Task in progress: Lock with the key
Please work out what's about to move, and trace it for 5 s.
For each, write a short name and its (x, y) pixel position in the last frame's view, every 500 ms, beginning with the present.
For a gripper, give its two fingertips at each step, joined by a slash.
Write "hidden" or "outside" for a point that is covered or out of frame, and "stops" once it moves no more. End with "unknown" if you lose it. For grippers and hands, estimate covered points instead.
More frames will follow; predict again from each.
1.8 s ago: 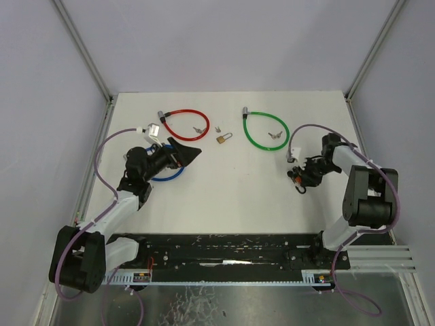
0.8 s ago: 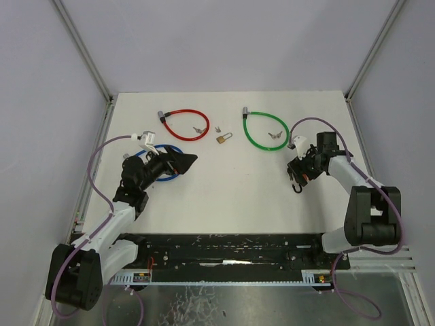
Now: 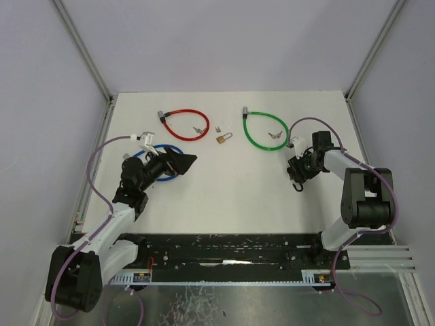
orange padlock: (300, 181) (292, 173) (273, 160) (264, 159) (260, 161) (259, 163) (258, 164) (253, 166) stops
black-headed keys: (293, 172) (284, 161) (261, 151) (254, 149) hidden hidden (251, 152) (246, 153) (239, 150) (239, 150) (240, 156)
robot's left gripper: (182, 154)/(196, 155) (193, 159)/(203, 159) (231, 163)/(235, 159) (248, 155)/(253, 148) (251, 154)/(256, 148) (256, 152)/(258, 150) (254, 153)/(256, 151) (249, 154)/(251, 153) (250, 152)/(251, 152) (250, 152)/(251, 152) (245, 153)/(248, 156)
robot's right gripper: (296, 180)/(304, 174) (290, 171)/(296, 165) (271, 159)/(275, 153) (260, 160)/(265, 153) (258, 161)/(261, 155) (257, 164)/(260, 157) (256, 165)/(259, 158) (253, 170)/(256, 160) (250, 168)/(251, 164) (249, 167)/(249, 167) (249, 169)/(249, 168)

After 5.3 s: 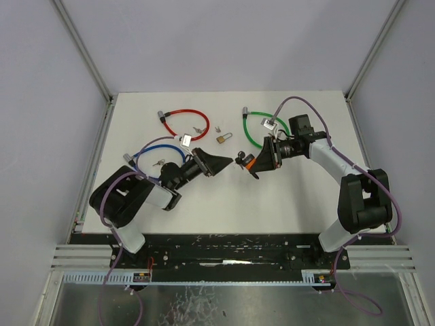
orange padlock: (251, 165) (251, 166) (253, 167) (253, 167) (253, 167) (246, 164) (232, 153) (229, 145) (229, 145) (229, 148) (229, 155)
black-headed keys: (240, 160) (240, 158) (242, 163) (243, 165) (242, 167) (234, 166) (220, 159) (217, 153) (216, 151) (214, 151) (214, 159)
robot's left gripper: (228, 156)/(232, 156) (229, 147)/(233, 157) (245, 151)/(246, 156) (248, 158)/(249, 161) (251, 160)/(252, 161) (242, 159)/(243, 160) (225, 145)/(226, 145) (220, 139)/(221, 137) (220, 138)/(221, 137) (214, 142)/(216, 136) (205, 146)/(213, 162)
robot's right gripper: (250, 170)/(249, 169) (251, 171)/(250, 170) (251, 172)/(251, 170) (251, 172)/(251, 171) (252, 173)/(251, 171) (252, 170)/(252, 164) (255, 163)/(255, 147) (241, 159)/(240, 145) (237, 151)/(237, 151) (237, 148)/(237, 148) (239, 153)/(239, 153)

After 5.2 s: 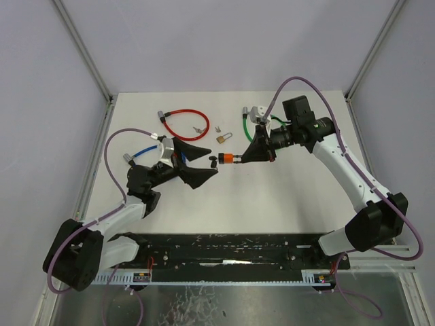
orange padlock: (230, 158) (231, 162) (232, 162) (234, 164) (234, 163) (229, 167) (224, 177) (221, 184) (218, 186) (215, 187) (225, 183)
black-headed keys: (214, 162) (216, 165) (217, 166) (220, 169) (221, 171) (220, 179) (218, 191) (214, 198) (211, 201) (207, 203) (216, 197)
robot's left gripper: (212, 150)/(218, 168) (225, 159)/(227, 166) (226, 161)/(228, 167) (231, 163)/(232, 168) (232, 163)/(233, 167) (234, 170)/(235, 174) (227, 179)/(228, 182) (221, 187)/(222, 190) (218, 191)/(220, 194) (215, 188)/(217, 191) (215, 185)/(217, 188)
robot's right gripper: (241, 159)/(241, 159) (241, 163)/(241, 163) (242, 163)/(242, 163) (242, 163)/(242, 163) (240, 164)/(240, 164) (232, 161)/(232, 161) (223, 172)/(223, 172) (221, 183)/(221, 183) (219, 188)/(219, 188) (216, 187)/(216, 187) (217, 182)/(217, 182)

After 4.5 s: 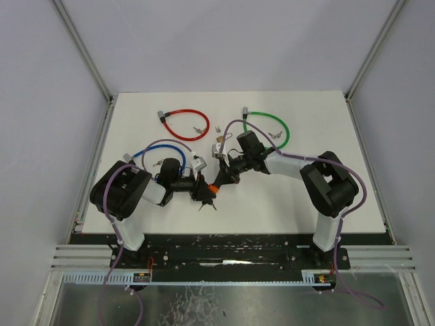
orange padlock: (215, 187) (226, 182) (237, 177) (244, 175) (249, 173) (250, 173) (251, 174) (251, 175) (252, 175) (255, 171) (252, 175)
black-headed keys: (207, 203) (217, 197) (227, 191) (233, 187) (237, 185) (239, 185) (239, 185) (240, 187) (238, 190) (226, 189) (216, 184)
robot's left gripper: (215, 188)/(217, 191) (215, 182)/(217, 186) (208, 150)/(216, 160) (218, 159)/(224, 165) (231, 169)/(237, 173) (238, 176)/(242, 179) (242, 178)/(244, 179) (244, 179)/(246, 181) (246, 183)/(247, 184) (230, 188)/(230, 189) (220, 179)/(221, 179)
robot's right gripper: (216, 187)/(216, 187) (220, 180)/(220, 180) (243, 173)/(243, 173) (251, 165)/(251, 165) (254, 166)/(254, 166) (255, 166)/(255, 166) (255, 167)/(255, 167) (255, 168)/(255, 168) (256, 168)/(256, 168) (260, 161)/(260, 161) (257, 168)/(257, 168)

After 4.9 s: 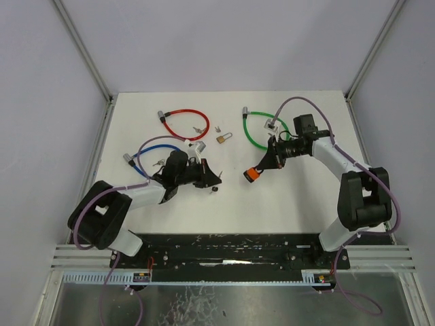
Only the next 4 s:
orange padlock: (254, 174) (241, 179) (235, 179) stops
robot's left gripper: (221, 180)/(222, 180) (216, 173)/(219, 173) (196, 163)/(208, 164) (189, 152)/(206, 157) (176, 117)/(197, 126) (167, 105)/(192, 111) stops
robot's right gripper: (258, 167)/(258, 167) (245, 173)/(245, 173) (238, 171)/(241, 170) (250, 161)/(254, 154) (281, 113)/(300, 96) (293, 97)/(319, 85) (297, 94)/(324, 83) stops

